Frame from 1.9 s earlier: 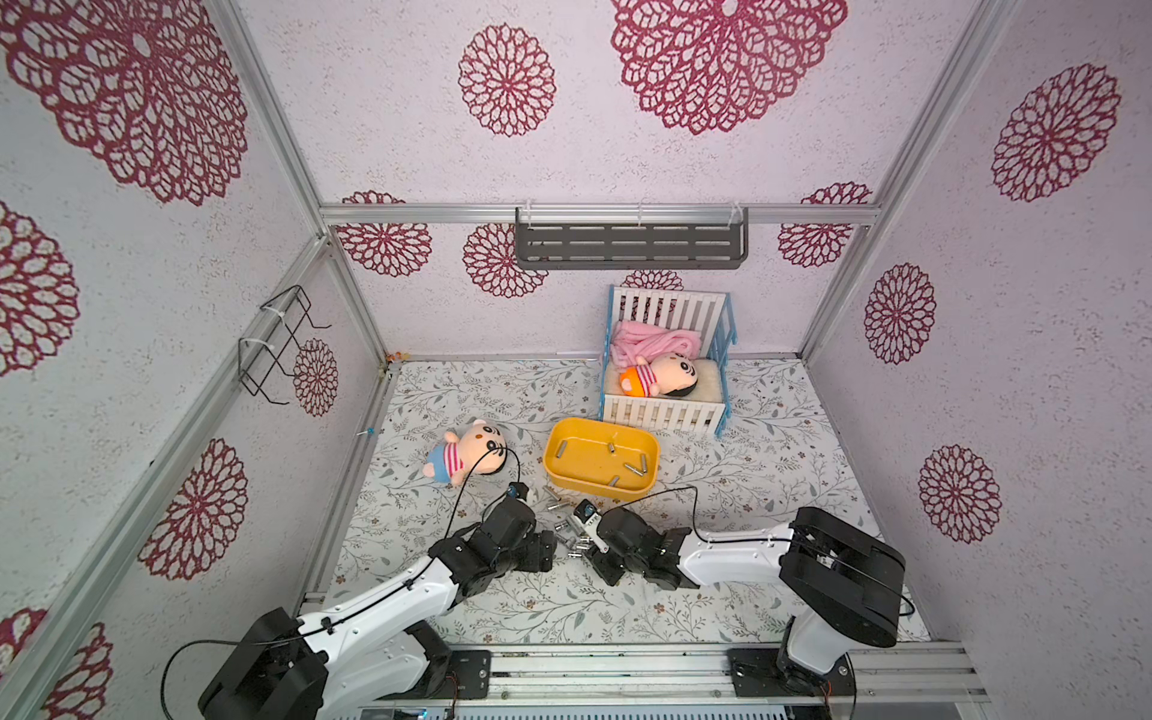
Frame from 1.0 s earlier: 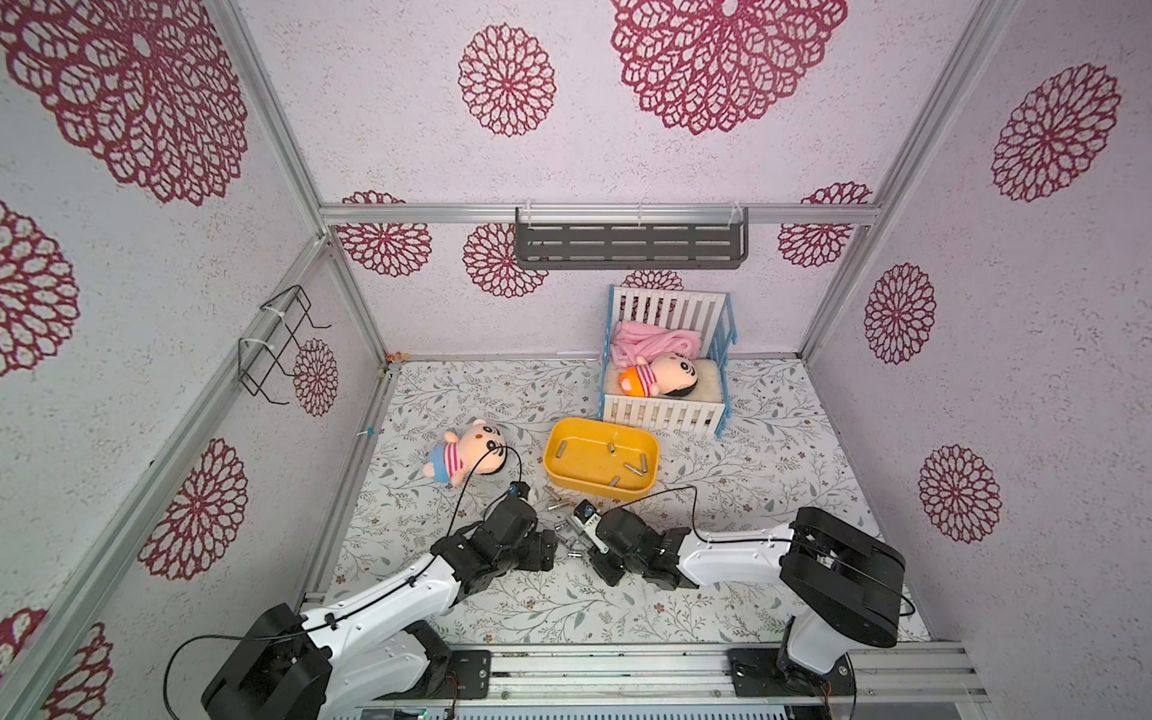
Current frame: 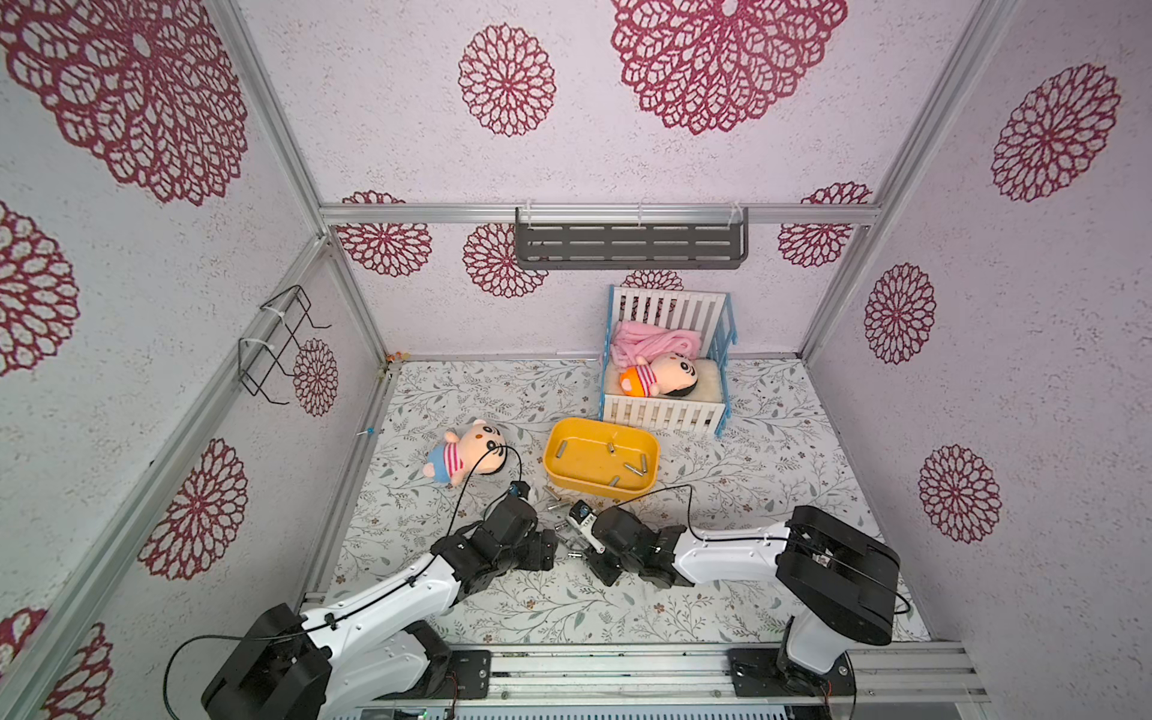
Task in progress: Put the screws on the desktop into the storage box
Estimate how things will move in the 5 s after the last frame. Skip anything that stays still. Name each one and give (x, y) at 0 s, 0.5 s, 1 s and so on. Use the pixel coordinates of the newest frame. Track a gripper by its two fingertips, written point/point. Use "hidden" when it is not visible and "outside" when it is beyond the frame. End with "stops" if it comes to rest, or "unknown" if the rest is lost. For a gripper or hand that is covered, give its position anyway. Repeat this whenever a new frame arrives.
silver screw: (585, 538) (590, 498) hidden (635, 464) stops
robot's left gripper: (520, 540)/(556, 543) (518, 536)/(556, 539) (520, 538)/(557, 541) (524, 539)/(561, 543) (542, 555)/(579, 559) (553, 556)/(585, 561) (559, 558)/(585, 562) (571, 554)/(592, 557) (575, 557)/(589, 559) (573, 553)/(587, 556) (578, 472)/(592, 473)
robot's right gripper: (587, 555)/(592, 549) (590, 536)/(596, 530) (614, 440)/(620, 438) (616, 456)/(636, 451) (649, 491)/(670, 488) (651, 480)/(672, 477) stops

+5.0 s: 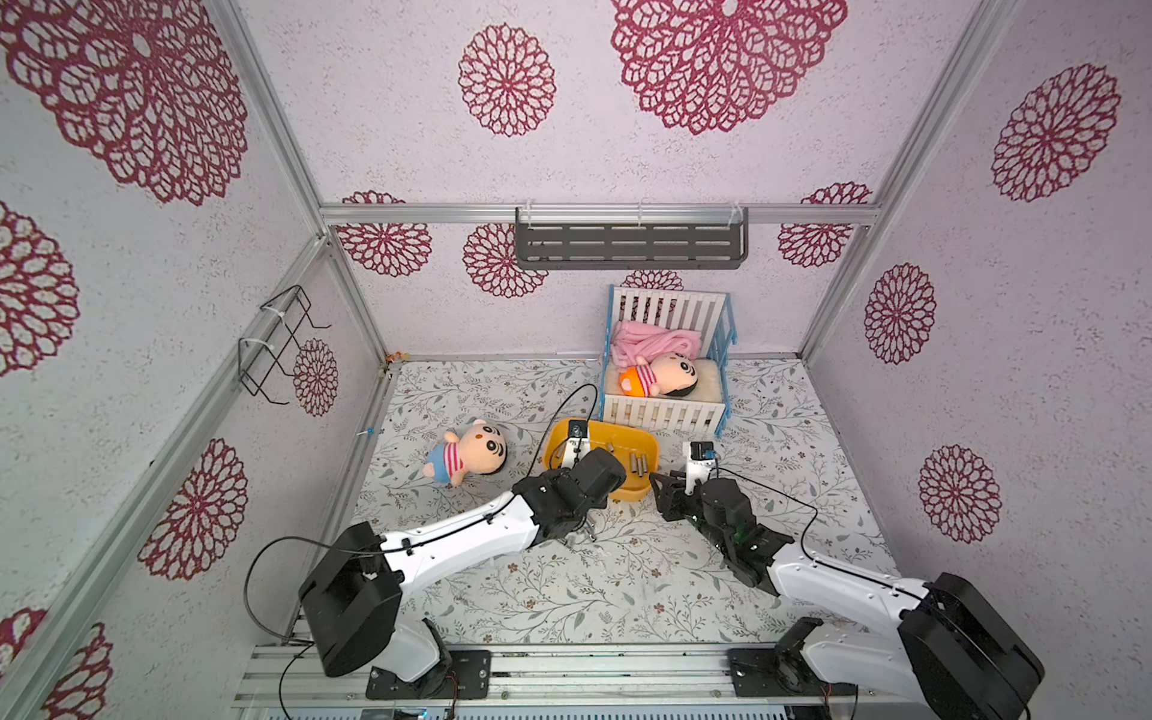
robot's left gripper: (578, 472)/(592, 473) (586, 452)/(614, 451) (557, 473)/(592, 473) (528, 534)/(560, 533) (543, 548)/(569, 542) (551, 546)/(566, 539) (551, 544)/(562, 538) (549, 545)/(558, 541) (542, 548)/(551, 545) (549, 545)/(557, 543) (552, 530)/(559, 528)

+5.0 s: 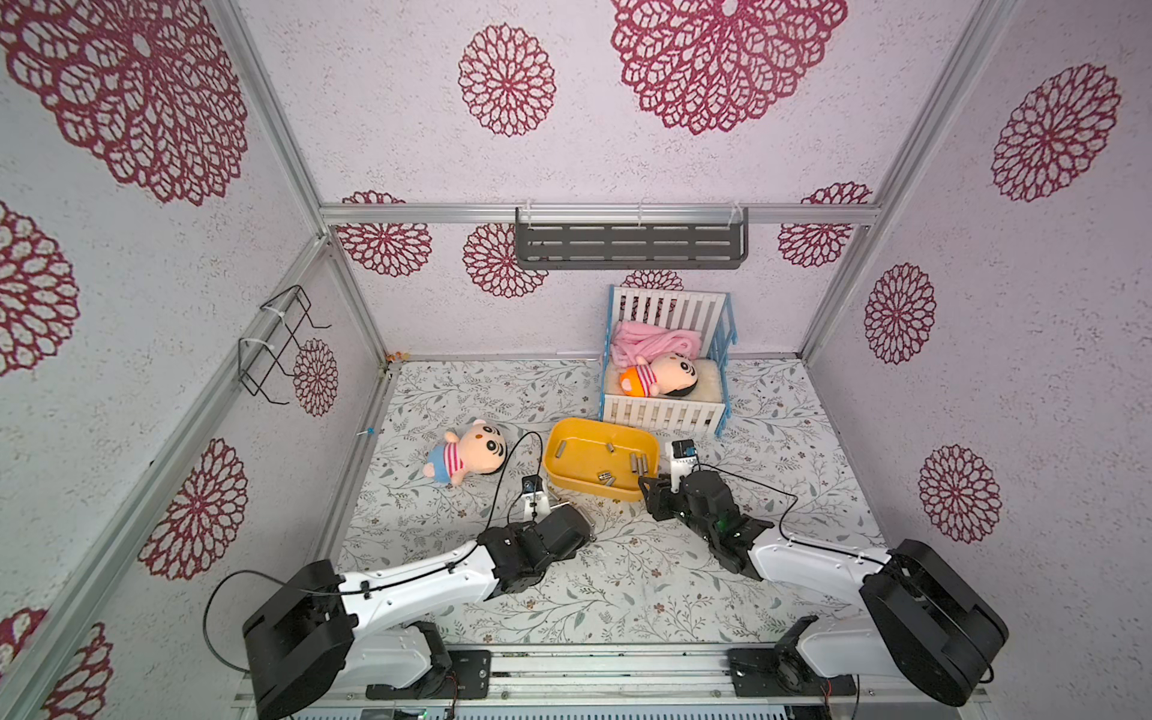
silver screw: hidden (585, 518) (585, 518) (585, 518) (585, 518) (585, 518) (585, 518) (585, 518) (611, 491) (634, 470) (636, 471)
robot's left gripper: (552, 530)/(559, 529) (578, 460)/(585, 458) (579, 449)/(592, 446) (541, 462)/(571, 459) (515, 526)/(549, 527) stops
robot's right gripper: (639, 480)/(658, 477) (637, 475)/(656, 472) (629, 480)/(647, 475) (598, 509)/(614, 501) (582, 520)/(593, 514) (586, 522)/(596, 517) (585, 521)/(595, 516) (587, 521)/(594, 517) (603, 505)/(610, 501) (640, 482)/(648, 480) (631, 484)/(640, 481)

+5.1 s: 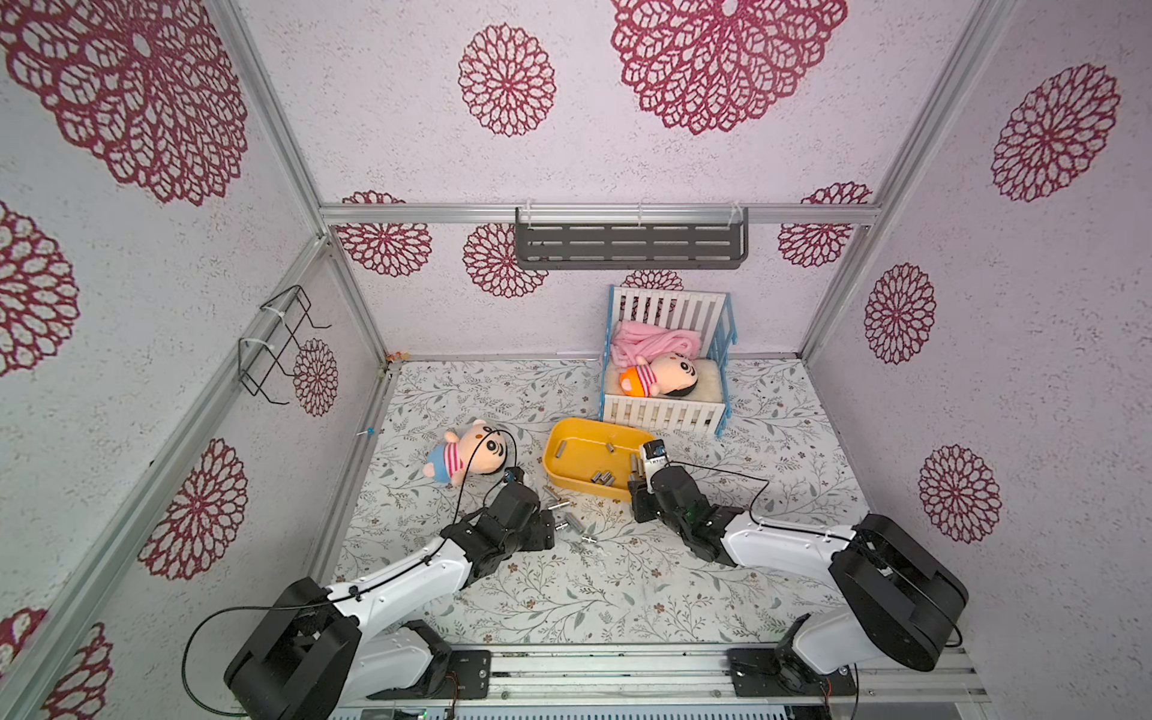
silver screw: (635, 472) (628, 471) (620, 470) (617, 470) stops
silver screw: (576, 524) (576, 524) (576, 524) hidden hidden hidden (616, 490) (636, 476) (644, 469) (631, 471) (619, 469)
silver screw: (587, 538) hidden hidden hidden hidden hidden (590, 553) (589, 557) (589, 563) stops
robot's right gripper: (629, 485)/(642, 481) (626, 487)/(645, 482) (583, 514)/(598, 503) (568, 531)/(581, 521) (575, 525)/(584, 518) (576, 525)/(584, 519) (593, 509)/(601, 503) (641, 480)/(651, 477) (640, 479)/(649, 477) (634, 482)/(645, 481) (629, 482)/(648, 479)

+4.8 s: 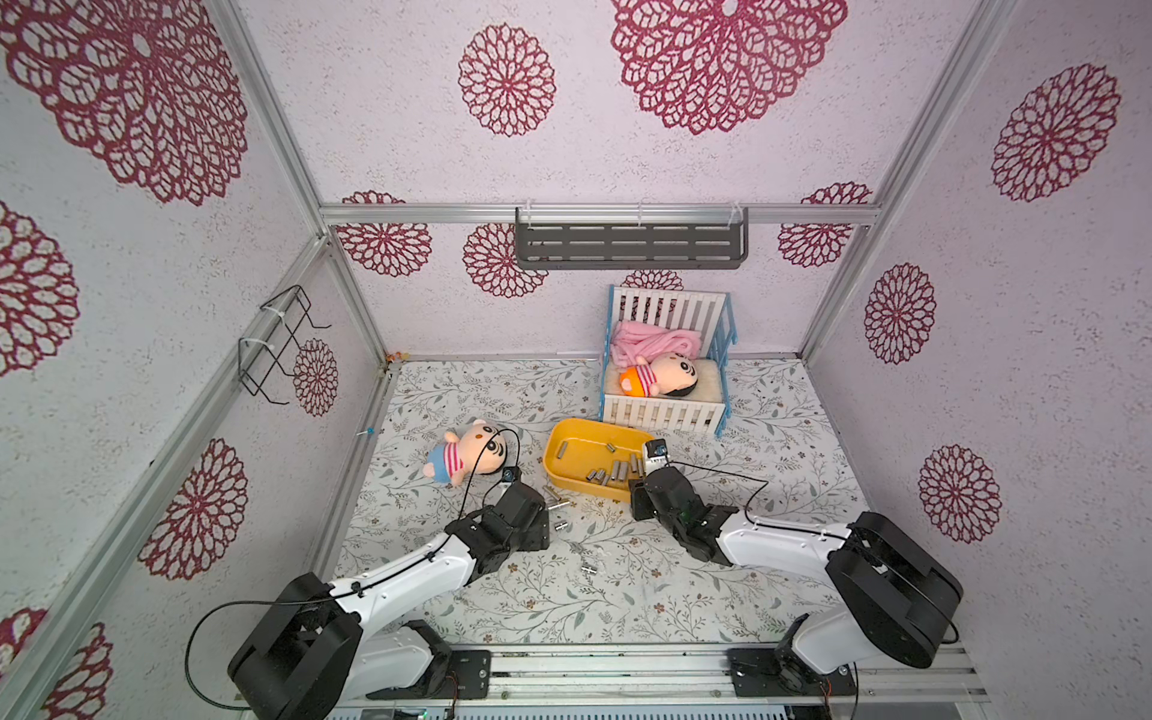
silver screw: (592, 473) (583, 470) (576, 465) (566, 457) stops
robot's left gripper: (508, 525)/(545, 524) (506, 519)/(544, 518) (490, 511)/(529, 506) (485, 510)/(524, 504) (484, 510)/(524, 504) (485, 511)/(524, 505) (487, 512)/(526, 506) (489, 517)/(528, 512) (498, 521)/(537, 518) stops
robot's right gripper: (630, 482)/(648, 480) (618, 490)/(635, 482) (571, 537)/(584, 524) (566, 553)/(578, 540) (573, 552)/(582, 542) (575, 551)/(581, 544) (591, 534)/(597, 529) (633, 458)/(641, 456) (632, 472)/(639, 470) (626, 472)/(641, 469) (612, 483)/(631, 477)

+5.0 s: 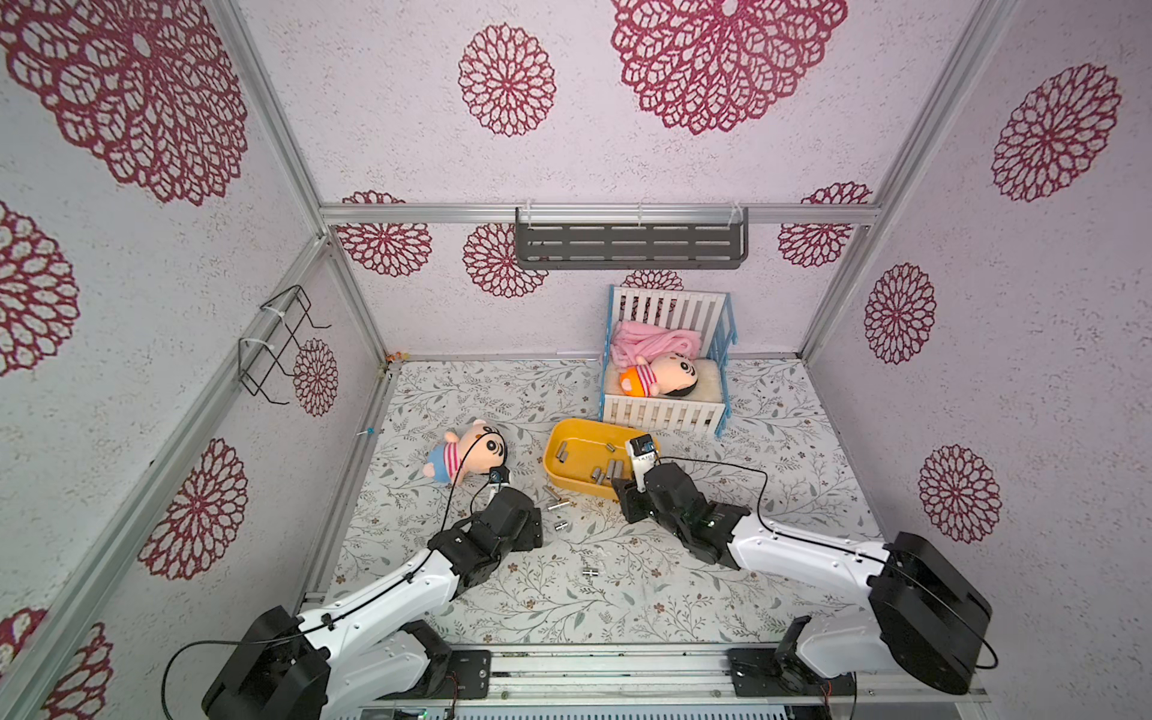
robot's right gripper: (612, 483)/(631, 477) (609, 573)/(626, 556) (596, 587)/(611, 568) (589, 585)/(602, 569) (586, 577)/(599, 563) (588, 574)/(596, 565) (593, 571)/(599, 565) (614, 456)/(622, 452) (635, 458)/(642, 457) (629, 464)/(638, 462) (625, 462)/(640, 458)

